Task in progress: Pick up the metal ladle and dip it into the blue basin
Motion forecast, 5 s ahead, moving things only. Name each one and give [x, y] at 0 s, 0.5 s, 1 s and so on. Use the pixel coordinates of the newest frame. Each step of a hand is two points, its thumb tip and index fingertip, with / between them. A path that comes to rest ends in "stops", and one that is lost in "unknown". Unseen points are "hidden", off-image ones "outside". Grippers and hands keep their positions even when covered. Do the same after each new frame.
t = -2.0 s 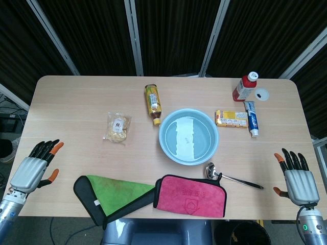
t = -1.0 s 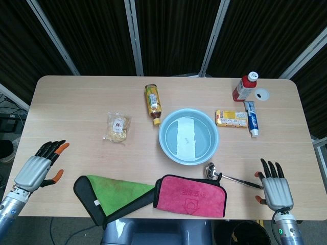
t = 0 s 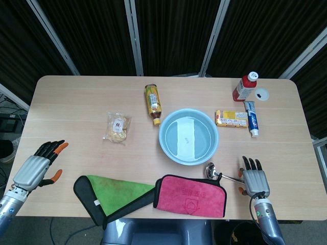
metal ladle: [234, 178] [234, 178] [234, 178] [234, 178] [234, 178] [234, 177] [233, 175] [236, 175] [241, 177] [246, 179] [251, 180]
left robot hand: [61, 170]/[67, 143] [59, 168]/[66, 143] [57, 167]/[64, 142] [56, 166]/[64, 141] [57, 166]/[65, 142] [58, 166]/[65, 142] stops
right robot hand: [240, 188]/[240, 176] [236, 188]/[236, 176] [236, 187]/[236, 175] [237, 184]/[237, 175] [238, 182]/[239, 177] [239, 181]/[239, 177] [242, 179]/[242, 176] [246, 180]/[246, 177] [252, 183]/[252, 179] [259, 184]/[259, 181] [264, 185]/[265, 182]

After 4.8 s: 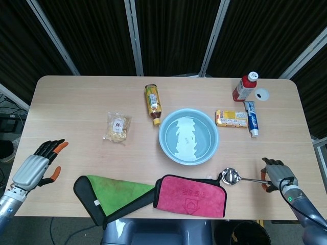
metal ladle: [249, 179] [253, 182] [262, 178] [254, 179] [243, 176] [229, 165] [215, 153] [205, 146] [201, 141] [200, 142] [198, 144]
left robot hand: [60, 167]/[67, 143] [60, 166]/[69, 142] [63, 167]/[72, 143] [62, 167]/[70, 143] [60, 166]/[69, 142] [59, 164]/[67, 140] [57, 162]/[64, 138] [55, 160]/[62, 136] [55, 159]/[61, 135] [54, 158]/[59, 134] [53, 158]/[58, 134]
right robot hand: [263, 184]/[264, 181] [266, 187]/[266, 184] [277, 184]/[277, 181] [270, 183]/[270, 179] [258, 179]/[258, 175] [242, 166]/[242, 162] [228, 153]/[228, 149] [218, 144]/[218, 141] [214, 139]/[214, 136] [212, 142]/[212, 139] [209, 143]/[209, 140]

